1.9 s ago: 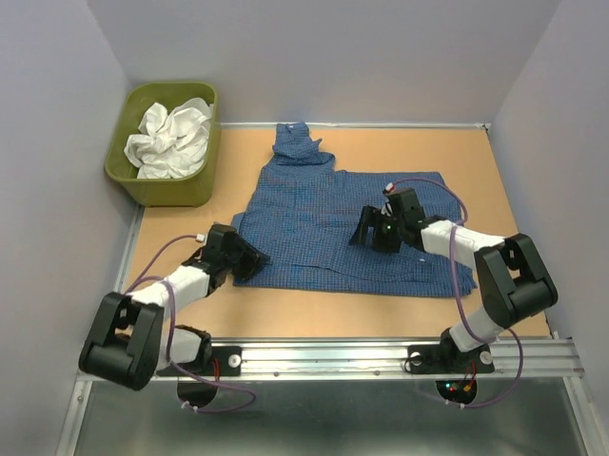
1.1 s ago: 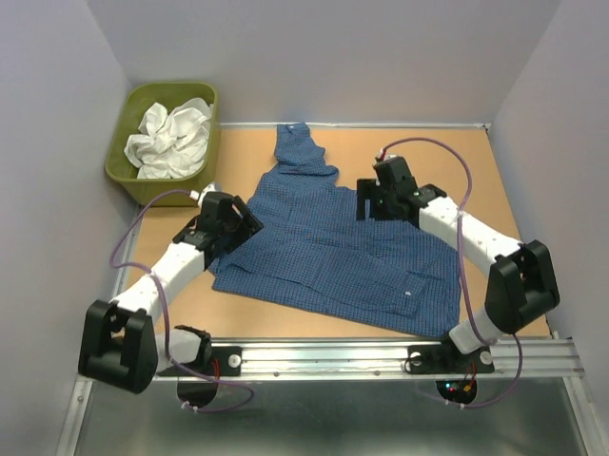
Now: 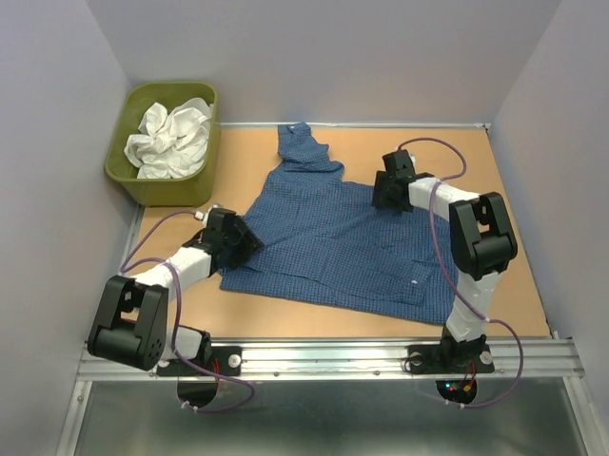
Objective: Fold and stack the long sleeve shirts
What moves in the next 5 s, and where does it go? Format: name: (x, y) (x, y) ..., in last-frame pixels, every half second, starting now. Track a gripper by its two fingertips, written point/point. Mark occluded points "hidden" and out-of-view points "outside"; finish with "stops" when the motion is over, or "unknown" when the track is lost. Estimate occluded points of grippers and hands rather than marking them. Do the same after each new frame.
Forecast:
robot's left gripper: (247, 258)/(262, 245) (251, 223)/(269, 212) (285, 214)/(302, 207) (270, 220)/(283, 210) (261, 220)/(277, 209) (269, 203)/(287, 195) (278, 193)/(296, 187) (267, 176)/(287, 170) (234, 175)/(253, 170) (241, 188)/(257, 185) (251, 188)/(255, 187)
robot's right gripper: (379, 205)/(400, 208) (403, 201)/(427, 209) (432, 235)/(452, 250) (439, 241)/(457, 256) (435, 233)/(455, 246) (402, 201)/(422, 208) (399, 198)/(419, 205) (405, 191)/(426, 197) (408, 186)/(430, 191) stops

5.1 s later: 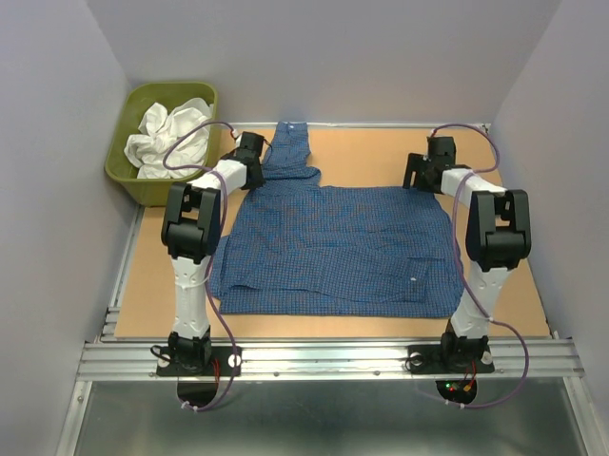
robot's left gripper: (251, 187)/(255, 187) (252, 186)/(254, 186) (252, 186)/(254, 186) (252, 186)/(254, 186) (252, 186)/(254, 186) (252, 186)/(254, 186) (253, 186)/(255, 186) (253, 186)/(255, 186) (254, 186)/(254, 186) (251, 176)/(251, 176) (243, 171)/(243, 171)
robot's right gripper: (409, 185)/(431, 188) (408, 186)/(431, 188) (418, 176)/(439, 178) (415, 183)/(433, 183) (415, 184)/(431, 185) (414, 185)/(430, 187) (417, 186)/(432, 187) (419, 188)/(430, 188) (421, 187)/(421, 187) (428, 185)/(428, 185) (438, 182)/(438, 182)

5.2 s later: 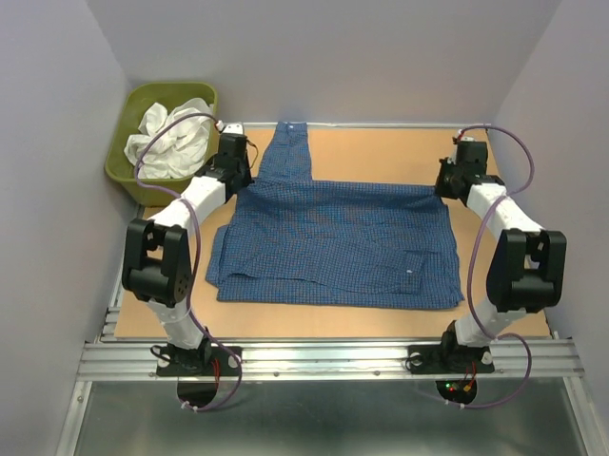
blue checked long sleeve shirt: (334, 234) (332, 241) (329, 252) stops
robot's left gripper: (241, 177)/(241, 177) (237, 206)/(237, 206) (235, 243)/(235, 243) (225, 249)/(239, 242) (225, 248)/(243, 237) (224, 258)/(241, 247) (227, 251)/(245, 241) (233, 261)/(250, 250) (233, 262)/(248, 252) (233, 260)/(249, 249) (228, 225)/(253, 213)
robot's right gripper: (440, 190)/(440, 190) (448, 212)/(448, 212) (444, 244)/(445, 244) (435, 239)/(452, 250) (419, 232)/(432, 239) (421, 255)/(430, 261) (440, 235)/(458, 250) (440, 228)/(452, 239) (450, 235)/(450, 235) (449, 225)/(458, 232) (413, 211)/(432, 221)

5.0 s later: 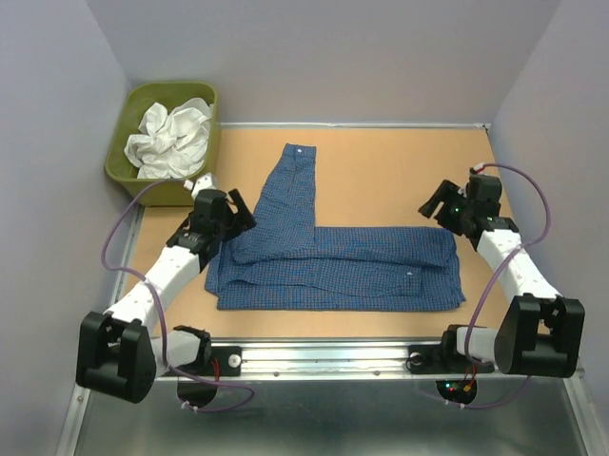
blue checked long sleeve shirt: (329, 254) (329, 254) (329, 255) (329, 255) (329, 255) (330, 258) (333, 268) (333, 270) (333, 268) (341, 251) (349, 235)
robot's left gripper: (227, 230)/(252, 218) (246, 178)/(272, 173) (260, 174)/(282, 172) (266, 179)/(286, 177) (278, 180)/(278, 180) (277, 160)/(277, 160) (269, 265)/(269, 265) (240, 255)/(265, 252) (248, 240)/(263, 236) (255, 206)/(268, 201) (256, 187)/(275, 180)
robot's right gripper: (419, 209)/(437, 220) (384, 254)/(402, 261) (384, 262)/(401, 270) (384, 261)/(401, 268) (385, 259)/(403, 265) (388, 248)/(408, 254) (391, 246)/(410, 252) (392, 247)/(412, 253) (397, 249)/(413, 255) (410, 214)/(424, 221) (378, 188)/(391, 195)

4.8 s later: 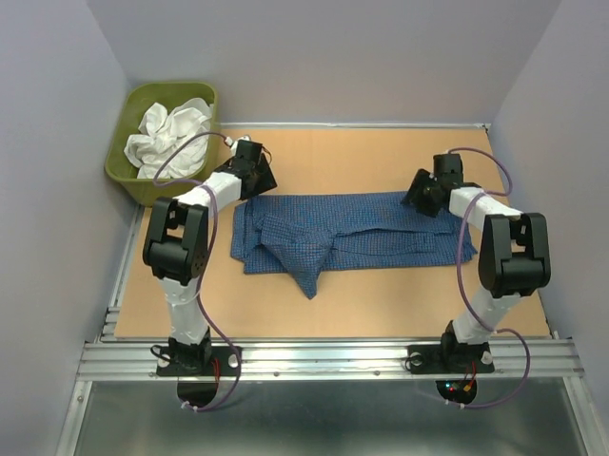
robot's left gripper: (255, 193)/(272, 186) (263, 211)/(280, 206) (258, 217)/(273, 211) (256, 217)/(273, 210) (225, 186)/(254, 178) (205, 219)/(235, 212) (201, 217)/(231, 210) (201, 217)/(231, 210) (202, 217)/(229, 210) (207, 216)/(232, 209) (249, 202)/(269, 197)
robot's right gripper: (400, 202)/(414, 209) (358, 210)/(370, 216) (388, 225)/(399, 233) (434, 219)/(443, 231) (343, 231)/(358, 227) (315, 255)/(323, 241) (317, 257)/(317, 257) (330, 218)/(330, 218) (320, 228)/(320, 228) (311, 272)/(311, 272) (326, 296)/(326, 296)

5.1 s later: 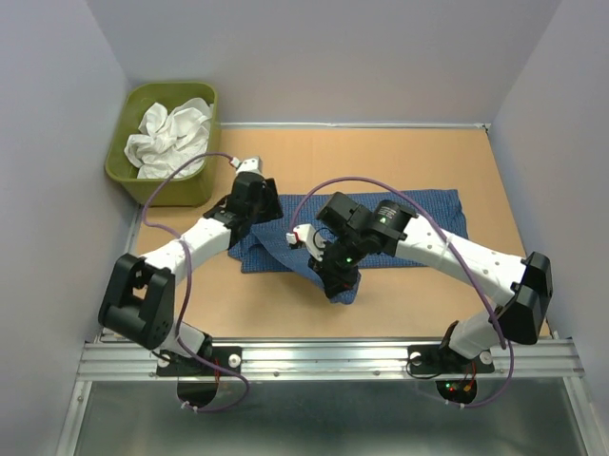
robot's left gripper: (263, 210)/(281, 207) (266, 236)/(280, 233) (254, 235)/(268, 231) (248, 216)/(269, 210) (225, 202)/(252, 194) (222, 212)/(249, 206) stops
robot's right gripper: (327, 297)/(327, 297) (329, 287)/(329, 287) (359, 228)/(359, 228) (362, 214)/(367, 213) (379, 202)/(398, 203) (388, 230)/(406, 239) (378, 228)/(392, 239) (375, 229)/(388, 240) (380, 232)/(381, 234) (391, 205)/(391, 205) (410, 197)/(410, 197)

